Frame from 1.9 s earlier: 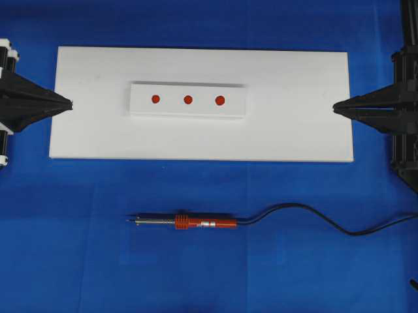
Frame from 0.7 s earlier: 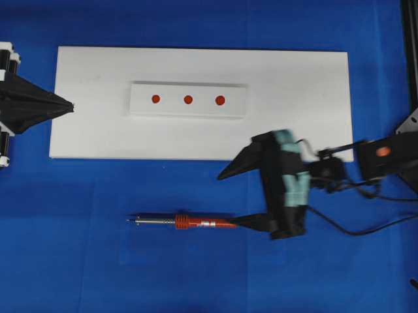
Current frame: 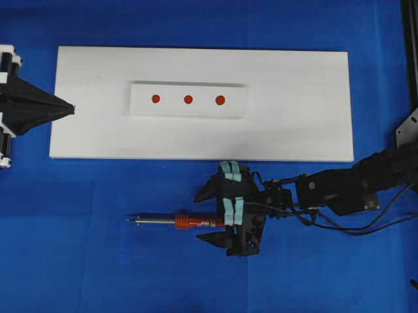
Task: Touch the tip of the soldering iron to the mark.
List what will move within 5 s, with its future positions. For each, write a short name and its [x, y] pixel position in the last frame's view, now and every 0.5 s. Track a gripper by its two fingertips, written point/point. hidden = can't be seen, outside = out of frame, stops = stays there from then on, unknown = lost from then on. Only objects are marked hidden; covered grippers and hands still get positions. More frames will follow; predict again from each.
red-handled soldering iron: [184, 222] [181, 216] [185, 225] [199, 220] [199, 202] [201, 109] [209, 96] [217, 82] [223, 72] [223, 73] [219, 84]
robot's right gripper: [198, 241]/[199, 201] [193, 226]/[193, 220] [194, 228]/[194, 223] [209, 225]/[208, 219] [210, 209]/[209, 203] [209, 118]/[210, 112] [213, 77]/[214, 70] [237, 81]/[238, 75] [232, 79]/[233, 73] [232, 80]/[233, 74] [228, 93]/[229, 87]

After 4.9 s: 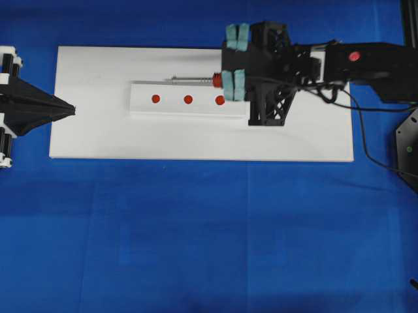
red-handled soldering iron: [221, 81] [213, 94] [209, 99] [208, 98] [208, 98] [208, 98] [208, 98] [209, 85] [210, 74] [234, 75] [253, 77]
robot's right gripper: [230, 87]/[231, 81] [217, 100]/[217, 95] [217, 106]/[217, 101] [217, 105]/[218, 100] [217, 105]/[218, 100] [217, 105]/[218, 100] [217, 105]/[218, 100] [218, 93]/[219, 87] [222, 80]/[222, 74] [242, 83]/[243, 76] [267, 85]/[268, 79]

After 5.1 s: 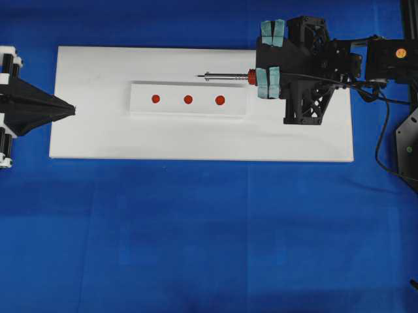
red-handled soldering iron: [256, 77] [255, 77] [251, 83] [240, 98] [239, 98] [239, 98] [239, 98] [239, 98] [239, 98] [240, 98] [251, 72]
robot's right gripper: [266, 85]/[267, 79] [264, 85]/[265, 78] [260, 90]/[261, 84] [249, 104]/[250, 99] [250, 107]/[251, 102] [250, 105]/[251, 100] [250, 105]/[251, 100] [250, 105]/[251, 100] [250, 105]/[251, 100] [251, 105]/[252, 99] [260, 79]/[261, 73]

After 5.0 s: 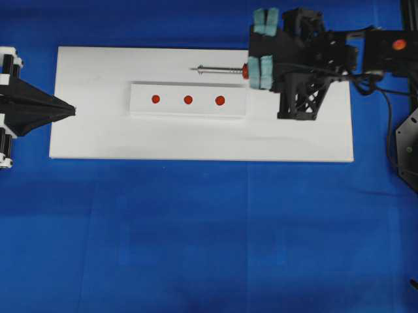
red-handled soldering iron: [251, 71] [255, 66] [288, 71] [300, 72] [304, 75] [290, 88] [277, 99] [273, 100] stops
robot's right gripper: [260, 79]/[261, 73] [265, 74]/[266, 68] [293, 78]/[294, 72] [317, 80]/[319, 74] [314, 82]/[316, 75] [297, 96]/[298, 90] [285, 108]/[286, 102] stops

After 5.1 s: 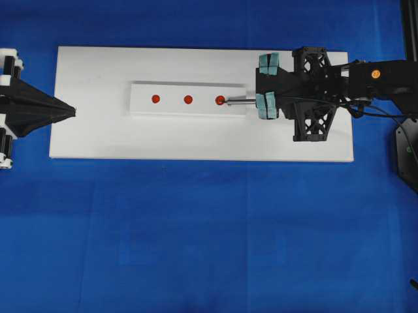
red-handled soldering iron: [272, 100] [276, 94] [287, 76] [288, 97] [290, 166] [279, 212] [226, 212] [202, 214] [183, 217] [182, 226] [179, 225]
robot's right gripper: [282, 108]/[283, 103] [285, 104]/[286, 98] [296, 82]/[298, 76] [294, 103]/[295, 97] [301, 177]/[302, 170] [300, 217]/[300, 210] [226, 218]/[226, 211] [193, 217]/[193, 210] [195, 221]/[195, 215] [190, 228]/[190, 223] [188, 228]/[188, 223]

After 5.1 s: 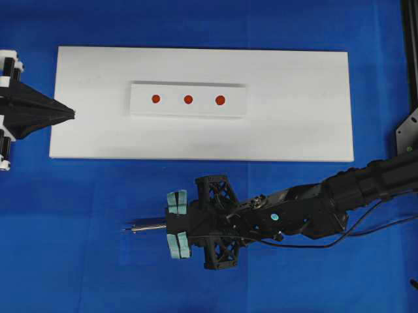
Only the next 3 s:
robot's right gripper: [188, 229]/[188, 223] [187, 250]/[190, 207] [196, 234]/[201, 192] [197, 217]/[204, 171] [194, 140]/[205, 98] [231, 136]/[242, 91] [305, 127]/[314, 81]

